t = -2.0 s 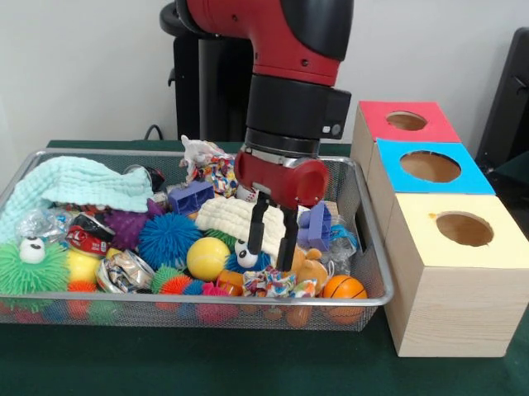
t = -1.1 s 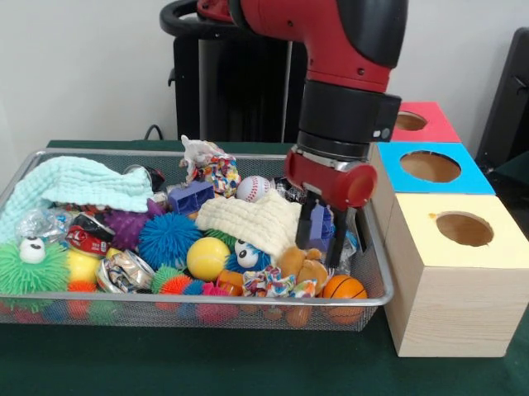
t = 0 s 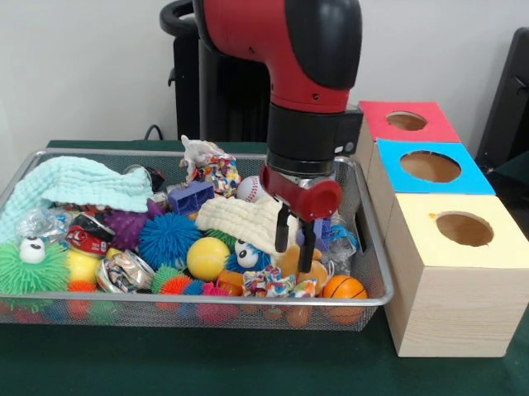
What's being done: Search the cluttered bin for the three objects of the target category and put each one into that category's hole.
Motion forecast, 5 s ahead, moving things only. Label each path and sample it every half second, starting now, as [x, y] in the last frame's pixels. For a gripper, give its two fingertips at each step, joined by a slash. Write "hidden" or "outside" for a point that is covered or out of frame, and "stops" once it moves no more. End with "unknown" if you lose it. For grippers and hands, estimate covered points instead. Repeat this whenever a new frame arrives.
gripper: [296, 264]/[277, 249] [320, 249]/[299, 233] [318, 247]/[298, 230] [297, 251]/[280, 235] [299, 254]/[275, 239] [307, 263]/[278, 249] [289, 269]/[260, 254] [283, 272]/[256, 257] [290, 273]/[263, 257] [300, 268]/[274, 252] [298, 260]/[274, 243]

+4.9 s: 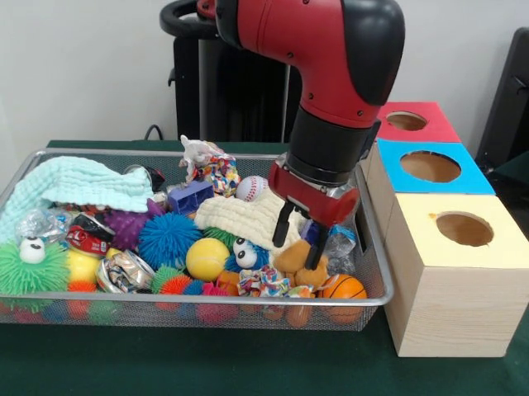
small brown teddy bear: [300, 265] [299, 265] [298, 266] [299, 266] [298, 264] [296, 263] [301, 246] [335, 172] [350, 141] [356, 137] [358, 135]
gripper: [302, 260]/[276, 244] [283, 262]/[263, 243] [282, 264]/[262, 245] [282, 266]/[263, 246] [270, 257]/[270, 257] [266, 257]/[266, 257] [273, 241]/[273, 241] [305, 168]/[305, 168] [318, 133]/[318, 133] [323, 130]/[323, 130] [327, 129]/[327, 129]

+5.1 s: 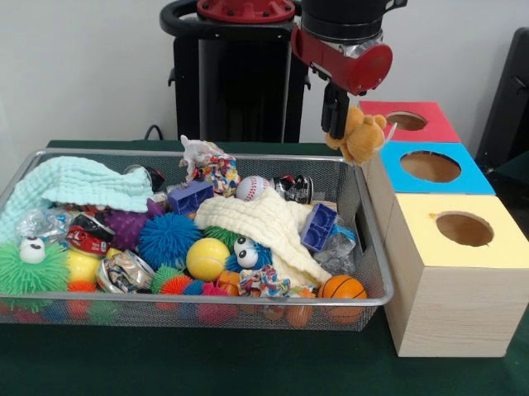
small brown teddy bear: [358, 134] [342, 130] [368, 106] [402, 73] [410, 64] [378, 82] [354, 96] [357, 101] [367, 101] [375, 101] [382, 99]
gripper: [325, 129]/[325, 129] [310, 124]/[310, 124] [338, 98]/[338, 98] [377, 61]/[377, 61] [383, 57]/[383, 57] [342, 78]/[342, 78] [322, 91]/[322, 91] [328, 95]/[328, 95] [339, 94]/[339, 94] [347, 94]/[347, 94] [354, 92]/[354, 92]

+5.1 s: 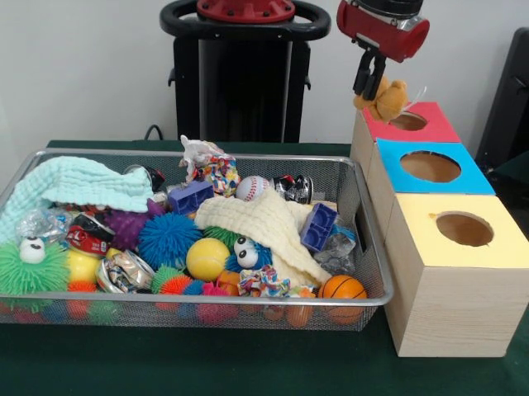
small brown teddy bear: [384, 99] [385, 99] [379, 107] [379, 105] [393, 95] [399, 89] [396, 95] [392, 103] [388, 108] stops
gripper: [356, 92]/[356, 92] [359, 91]/[359, 91] [354, 101]/[354, 101] [353, 100]/[353, 100] [370, 85]/[370, 85] [377, 82]/[377, 82] [372, 92]/[372, 92] [363, 106]/[363, 106] [362, 110]/[362, 110] stops

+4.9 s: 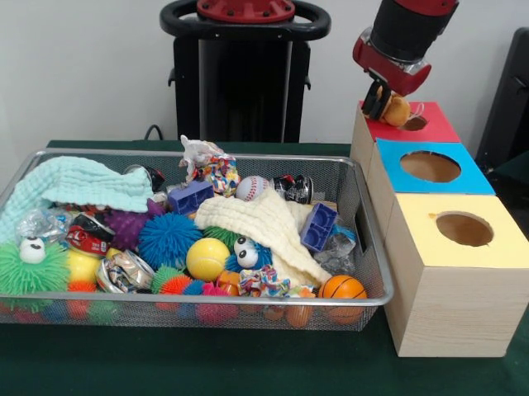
small brown teddy bear: [389, 109] [393, 109] [403, 111] [407, 112] hidden hidden hidden hidden hidden hidden hidden
gripper: [363, 111]/[363, 111] [366, 112]/[366, 112] [376, 113]/[376, 113] [387, 118]/[378, 112] [397, 124]/[374, 108] [380, 121]/[358, 105] [275, 128]/[254, 111] [196, 152]/[173, 139] [188, 176]/[163, 165] [171, 195]/[143, 185] [90, 190]/[58, 181]

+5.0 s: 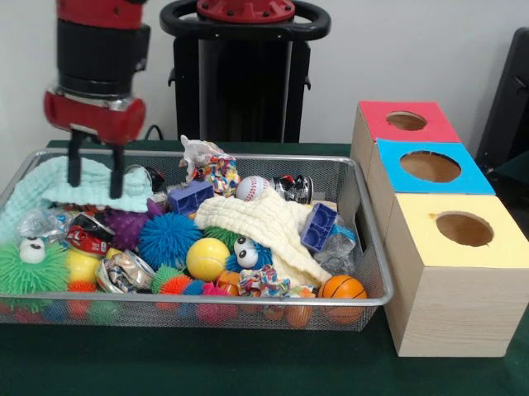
gripper: [90, 190]/[58, 181] [34, 170]/[0, 160] [67, 184]/[29, 175] [94, 204]/[58, 197] [99, 209]/[64, 203] [104, 213]/[69, 207] [115, 218]/[80, 212] [97, 194]/[64, 186] [54, 173]/[22, 163] [49, 171]/[16, 161] [55, 174]/[22, 164]

